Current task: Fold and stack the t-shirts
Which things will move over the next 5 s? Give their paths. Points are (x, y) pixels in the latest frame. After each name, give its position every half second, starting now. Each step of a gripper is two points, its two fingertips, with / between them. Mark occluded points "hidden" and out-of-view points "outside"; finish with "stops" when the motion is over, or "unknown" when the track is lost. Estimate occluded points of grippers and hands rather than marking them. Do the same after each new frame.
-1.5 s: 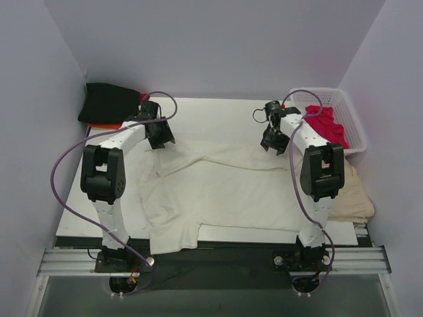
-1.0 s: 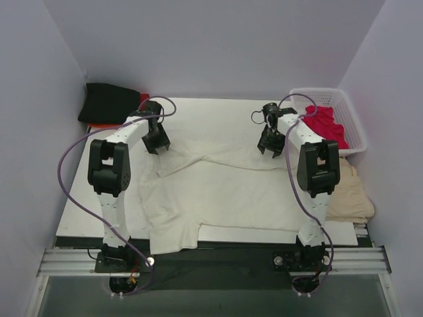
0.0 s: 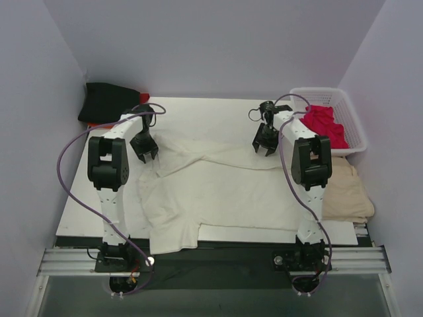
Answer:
white t-shirt: (215, 188) (211, 186) (206, 184) (202, 182) (202, 182) (202, 182) (202, 182) (201, 181) (198, 180) stops
robot's left gripper: (145, 162)/(152, 159) (135, 163)/(143, 159) (136, 148)/(142, 144) (136, 135)/(143, 130) (154, 140)/(164, 136) (145, 144)/(156, 140) (147, 142)/(158, 138) (146, 143)/(156, 139) (136, 147)/(146, 142) stops
robot's right gripper: (257, 152)/(266, 155) (253, 144)/(262, 147) (261, 139)/(270, 143) (274, 147)/(283, 150) (268, 154)/(277, 157) (267, 155)/(276, 158) (268, 135)/(277, 139) (274, 135)/(284, 137) (271, 149)/(280, 151) (270, 145)/(275, 147) (272, 147)/(274, 148)

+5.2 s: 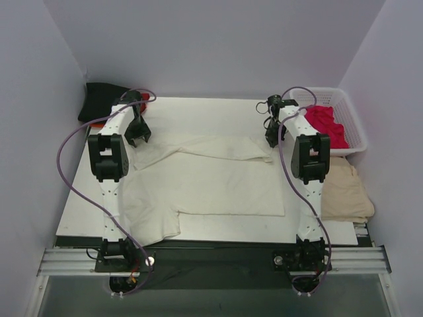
robot's right gripper: (273, 146)/(274, 147) (275, 136)/(276, 136) (271, 131)/(279, 133) (271, 147)/(277, 149) (262, 150)/(266, 152) (267, 156)/(271, 157) (270, 152)/(277, 154) (269, 149)/(276, 152) (272, 151)/(276, 152) (271, 152)/(273, 152) (268, 151)/(269, 151)

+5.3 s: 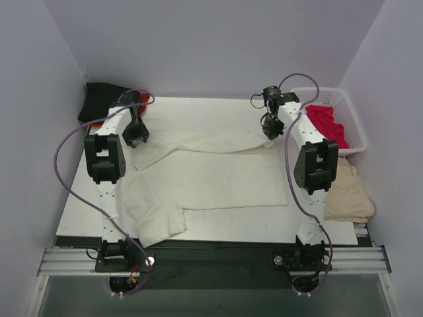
white t-shirt: (198, 176) (199, 175) (198, 179) (197, 183) (197, 184) (197, 183) (198, 182) (200, 181) (204, 175) (207, 171) (208, 172)
robot's left gripper: (134, 147)/(144, 143) (134, 147)/(144, 143) (133, 148)/(143, 144) (129, 152)/(140, 148) (124, 151)/(137, 146) (129, 150)/(143, 146) (135, 156)/(149, 152) (135, 155)/(149, 152) (142, 144)/(155, 141) (148, 143)/(162, 139) (147, 141)/(160, 137)
robot's right gripper: (271, 138)/(272, 139) (271, 121)/(273, 121) (269, 173)/(270, 174) (278, 160)/(279, 161) (275, 160)/(283, 163) (257, 143)/(268, 145) (262, 148)/(273, 151) (263, 143)/(273, 147) (264, 133)/(274, 137) (271, 112)/(282, 116) (263, 122)/(274, 126)

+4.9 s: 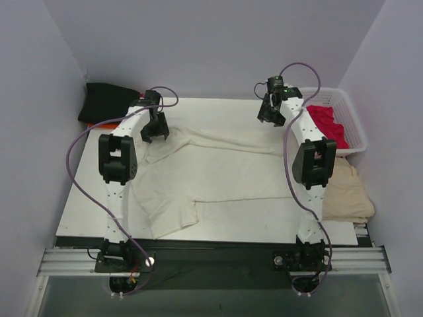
robot's left gripper: (151, 142)/(165, 139) (146, 136)/(160, 132) (156, 142)/(169, 138) (161, 142)/(172, 137) (167, 141)/(173, 138) (170, 141)/(170, 141) (173, 142)/(173, 142) (173, 158)/(173, 158) (163, 164)/(176, 163) (158, 162)/(170, 158) (155, 165)/(167, 161)
robot's right gripper: (264, 121)/(275, 125) (265, 136)/(276, 139) (266, 136)/(276, 139) (266, 137)/(276, 140) (266, 139)/(277, 141) (267, 140)/(277, 143) (269, 145)/(278, 147) (270, 145)/(279, 147) (269, 145)/(278, 148) (258, 145)/(267, 147) (246, 143)/(255, 144)

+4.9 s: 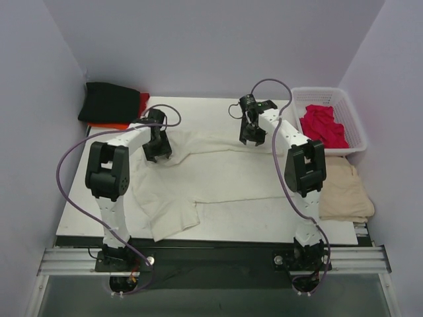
white t-shirt: (209, 174) (208, 176) (208, 178) (208, 178) (209, 172) (212, 166) stops
robot's left gripper: (156, 162)/(168, 158) (156, 171)/(168, 167) (151, 168)/(162, 164) (152, 161)/(162, 158) (155, 148)/(165, 145) (161, 140)/(171, 137) (155, 143)/(166, 140) (152, 154)/(163, 149) (154, 157)/(162, 153) (159, 158)/(160, 158) (158, 155)/(158, 155)
robot's right gripper: (246, 144)/(256, 145) (240, 145)/(249, 146) (234, 139)/(244, 139) (250, 142)/(259, 143) (256, 142)/(266, 145) (270, 135)/(279, 139) (270, 133)/(279, 137) (264, 128)/(274, 131) (265, 131)/(274, 134) stops

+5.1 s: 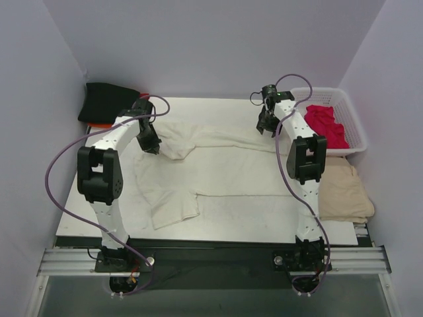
robot's left gripper: (157, 153)/(157, 153) (153, 162)/(153, 162) (149, 177)/(157, 174) (145, 155)/(157, 150) (153, 149)/(163, 144) (150, 143)/(160, 137) (150, 143)/(159, 136) (151, 143)/(160, 135) (151, 143)/(159, 135) (150, 142)/(158, 134) (147, 143)/(155, 136)
robot's right gripper: (263, 134)/(272, 136) (261, 135)/(270, 138) (260, 139)/(269, 141) (259, 138)/(268, 140) (247, 141)/(256, 142) (206, 147)/(216, 146) (184, 157)/(194, 158) (177, 161)/(186, 162) (182, 165)/(184, 165) (188, 172)/(190, 172) (189, 172)/(196, 172)

